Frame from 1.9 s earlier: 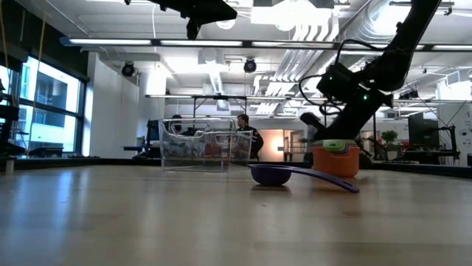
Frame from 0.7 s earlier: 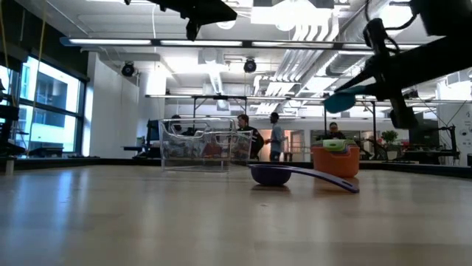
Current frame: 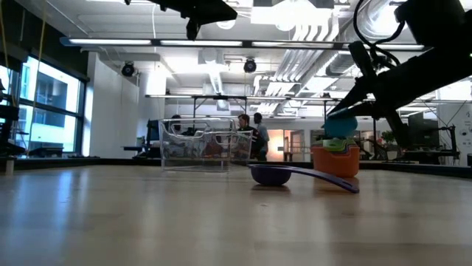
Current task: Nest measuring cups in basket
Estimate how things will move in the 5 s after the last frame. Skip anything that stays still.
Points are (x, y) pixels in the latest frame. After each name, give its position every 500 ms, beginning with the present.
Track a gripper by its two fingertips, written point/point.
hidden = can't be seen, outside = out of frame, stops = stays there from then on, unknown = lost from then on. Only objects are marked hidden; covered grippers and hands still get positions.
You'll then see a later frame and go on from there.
teal measuring cup: (340, 126) (338, 130) (336, 134) (336, 137) (336, 145) (336, 145) hidden hidden hidden (337, 145) (337, 145)
dark purple measuring cup: (289, 177) (289, 177) (289, 177) (289, 177) (289, 177) (289, 177) (289, 177) (297, 173) (333, 148) (353, 100) (347, 110)
robot's left gripper: (237, 16)/(237, 16) (237, 16)/(237, 16) (237, 16)/(237, 16) (237, 16)/(237, 16) (237, 16)/(237, 16) (232, 8)/(232, 8) (233, 12)/(233, 12) (213, 15)/(213, 15) (204, 21)/(204, 21) (214, 14)/(214, 14) (219, 17)/(219, 17)
robot's right gripper: (328, 117)/(328, 117) (322, 117)/(326, 125) (331, 107)/(341, 124) (341, 107)/(352, 123) (338, 97)/(349, 114) (331, 46)/(339, 71) (321, 144)/(331, 160) (309, 175)/(320, 191) (345, 154)/(345, 155) (345, 92)/(345, 92) (315, 107)/(315, 107)

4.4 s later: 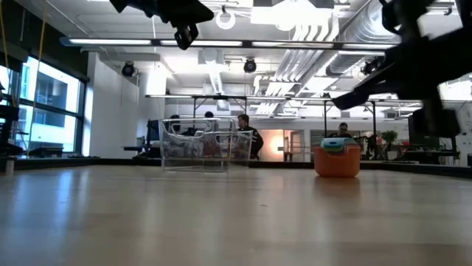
dark purple measuring cup: (354, 98) (348, 108) (342, 119) (336, 127) (334, 124) (336, 124) (337, 124) (338, 123) (338, 123) (337, 125) (331, 121)
robot's right gripper: (360, 91)/(360, 91) (314, 100)/(314, 100) (321, 120)/(322, 123) (316, 106)/(324, 124) (326, 109)/(337, 126) (339, 105)/(359, 118) (357, 94)/(378, 107) (351, 85)/(362, 104) (345, 101)/(355, 119) (347, 110)/(349, 114) (343, 110)/(343, 111)

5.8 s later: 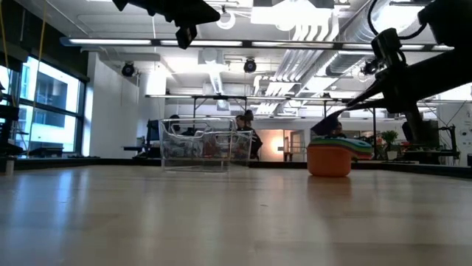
dark purple measuring cup: (330, 122) (337, 130) (338, 136) (337, 140) stops
robot's right gripper: (346, 106)/(347, 107) (350, 115)/(351, 116) (348, 108)/(356, 128) (343, 93)/(349, 113) (322, 107)/(324, 109) (332, 138)/(332, 138) (347, 135)/(347, 135) (369, 119)/(369, 119) (370, 152)/(370, 152) (370, 148)/(370, 148) (384, 147)/(384, 147)

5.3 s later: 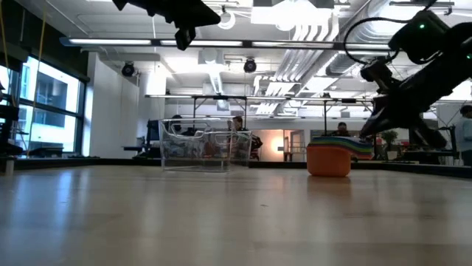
teal measuring cup: (337, 143) (337, 143) (337, 143) (337, 143) (337, 143) (335, 143) (329, 143) (298, 103) (240, 59) (213, 62) (212, 84)
dark purple measuring cup: (337, 140) (337, 140) (337, 140) (337, 140) (337, 140) (335, 140) (329, 139) (298, 99) (240, 56) (213, 58) (212, 81)
orange measuring cup: (333, 160) (333, 160) (333, 160) (333, 160) (332, 160) (331, 160) (330, 159) (300, 118) (242, 73) (214, 75) (212, 99)
green measuring cup: (336, 148) (336, 148) (336, 148) (336, 148) (336, 148) (335, 148) (330, 147) (299, 106) (241, 63) (213, 65) (212, 88)
grayish lavender measuring cup: (336, 152) (336, 152) (336, 152) (336, 152) (335, 152) (334, 152) (330, 151) (299, 111) (241, 67) (213, 69) (212, 92)
robot's left gripper: (220, 21)/(220, 21) (220, 22)/(220, 22) (240, 27)/(240, 27) (257, 28)/(257, 28) (258, 24)/(258, 24) (258, 21)/(258, 21) (258, 20)/(258, 20) (248, 14)/(248, 14) outside outside outside
robot's right gripper: (361, 136)/(361, 136) (351, 126)/(367, 145) (352, 131)/(371, 161) (343, 122)/(359, 153) (336, 124)/(352, 156) (321, 134)/(336, 161) (323, 137)/(330, 150) (315, 122)/(318, 127) (231, 49)/(232, 54) (199, 42)/(200, 47) (193, 78)/(193, 83)

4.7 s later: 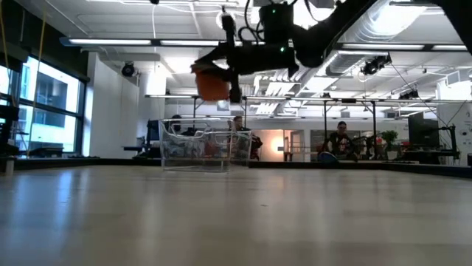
teal measuring cup: (212, 71) (212, 93) (202, 115) (208, 136) (209, 138) (212, 142) (215, 145) (217, 147) stops
dark purple measuring cup: (212, 67) (212, 89) (202, 112) (209, 132) (210, 134) (212, 138) (214, 141) (216, 143) (218, 143) stops
orange measuring cup: (212, 84) (212, 109) (204, 130) (209, 151) (211, 152) (215, 154) (218, 156) stops
green measuring cup: (212, 75) (212, 98) (203, 119) (209, 140) (210, 142) (213, 145) (216, 148) (218, 150) stops
grayish lavender measuring cup: (212, 78) (212, 102) (203, 123) (209, 144) (210, 146) (214, 149) (217, 151) stops
clear plastic basket: (205, 145) (205, 145) (205, 145) (200, 145) (203, 145) (207, 145) (210, 145) (214, 145) (217, 145) (220, 145) (222, 146)
robot's right gripper: (196, 61)/(196, 66) (196, 84)/(196, 88) (187, 104)/(188, 108) (191, 130)/(192, 133) (192, 132)/(194, 140) (189, 130)/(193, 141) (195, 143)/(200, 153) (192, 142)/(199, 153) (194, 150)/(202, 160) (191, 141)/(198, 151) (207, 97)/(219, 105)

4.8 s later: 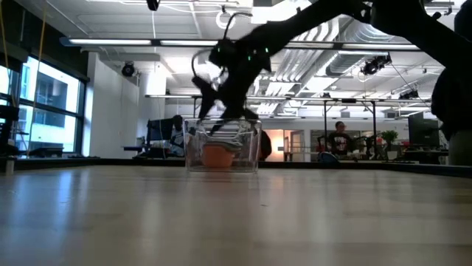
robot's left gripper: outside outside outside outside outside (136, 7)/(136, 7) (125, 35)/(125, 35) (126, 42)/(126, 42) (123, 50)/(123, 50) (123, 63)/(123, 63) (123, 63)/(123, 63)
robot's right gripper: (199, 128)/(210, 136) (242, 72)/(252, 74) (240, 60)/(250, 63) (270, 70)/(272, 71) (289, 53)/(289, 53) (299, 58)/(299, 58) (305, 49)/(305, 49) (344, 51)/(344, 51) (364, 56)/(364, 56) (372, 70)/(372, 70) (380, 82)/(380, 82)

